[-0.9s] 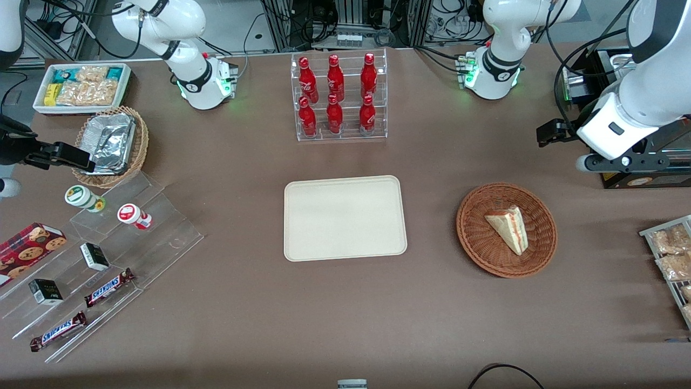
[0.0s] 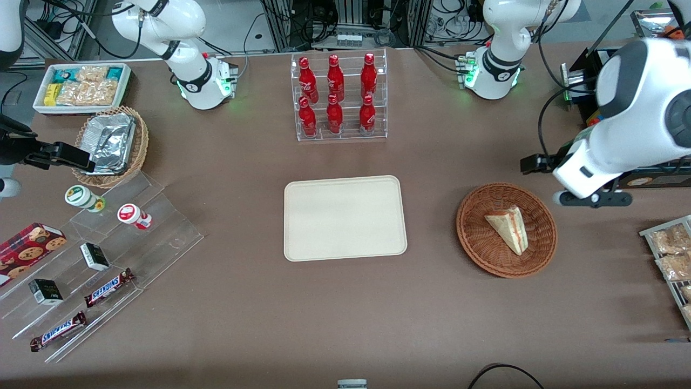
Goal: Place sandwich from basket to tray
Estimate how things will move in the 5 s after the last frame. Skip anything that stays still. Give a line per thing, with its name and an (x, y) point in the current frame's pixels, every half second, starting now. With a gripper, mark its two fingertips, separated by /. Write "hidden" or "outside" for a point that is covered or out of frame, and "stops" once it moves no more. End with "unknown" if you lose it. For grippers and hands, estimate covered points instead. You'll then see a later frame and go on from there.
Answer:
triangular sandwich: (510, 228) (510, 228) (510, 228) (510, 228) (510, 228) (510, 228) (510, 228) (509, 228) (509, 226) (471, 223) (408, 220)
gripper: (526, 170)/(565, 170) (509, 193)/(544, 193) (502, 205)/(535, 203) (497, 214)/(526, 206) (513, 219)/(538, 205) (509, 222)/(532, 206) (504, 224)/(526, 207) (507, 220)/(517, 213) (509, 216)/(514, 212) (474, 211)/(478, 210) (409, 206)/(414, 205)

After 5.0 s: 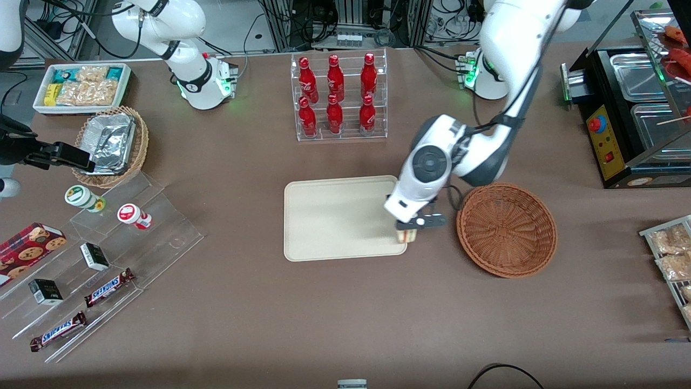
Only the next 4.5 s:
triangular sandwich: (404, 219) (374, 216) (355, 215) stops
gripper: (405, 205)/(409, 205) (363, 201)/(367, 200) (354, 202)/(358, 202) (349, 206)/(358, 203) (337, 211)/(366, 204) (351, 211)/(383, 202) (409, 217)/(443, 211) (473, 201)/(509, 199) (539, 175)/(577, 176) (556, 149)/(597, 150)

